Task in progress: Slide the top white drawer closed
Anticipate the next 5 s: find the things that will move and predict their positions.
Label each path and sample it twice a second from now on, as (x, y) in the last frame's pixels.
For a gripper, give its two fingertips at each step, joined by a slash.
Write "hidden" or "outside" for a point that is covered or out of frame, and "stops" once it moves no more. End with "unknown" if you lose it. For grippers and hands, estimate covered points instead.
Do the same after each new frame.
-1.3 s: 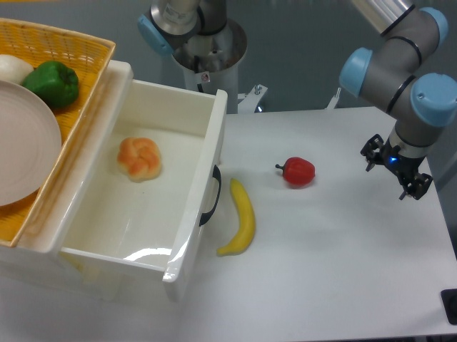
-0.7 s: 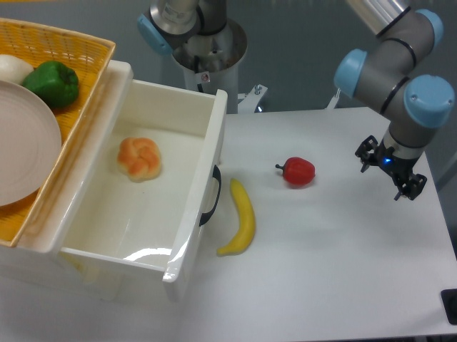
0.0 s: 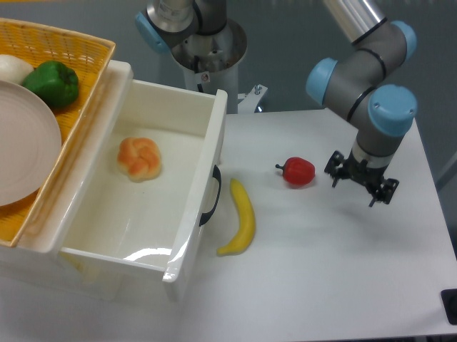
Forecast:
white drawer with black handle: (150, 182) (150, 182) (150, 182) (150, 182) (150, 182) (150, 182) (148, 182) (144, 180) (134, 178) (118, 175) (100, 173)
knotted bread roll: (139, 159) (139, 159) (139, 159) (139, 159) (139, 159) (139, 159) (137, 158) (133, 157) (123, 155) (110, 153) (93, 149)
gripper: (369, 200)/(335, 182) (347, 215)/(343, 215) (299, 232)/(299, 232) (245, 207)/(245, 207) (240, 200)/(240, 200) (232, 196)/(232, 196) (225, 193)/(225, 193) (219, 189)/(219, 189) (207, 185)/(207, 185) (192, 183)/(192, 183) (173, 181)/(173, 181)

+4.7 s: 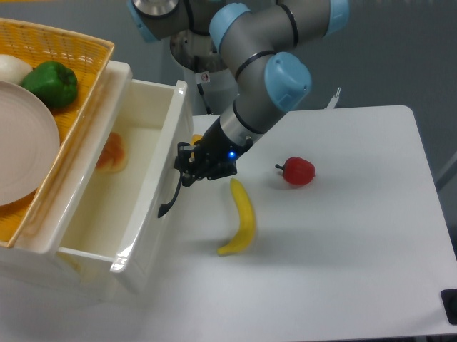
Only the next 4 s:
white drawer with black handle: (113, 175) (94, 172) (78, 170) (73, 169) (68, 168) stops
knotted bread roll: (105, 152) (87, 148) hidden hidden hidden hidden hidden hidden hidden
gripper: (185, 183)/(185, 183) (165, 181)/(165, 181) (145, 179)/(145, 179) (136, 178)/(136, 178) (132, 180)/(132, 180) (174, 186)/(172, 186) (270, 201)/(256, 201) (364, 205)/(327, 212) (411, 195)/(371, 181)

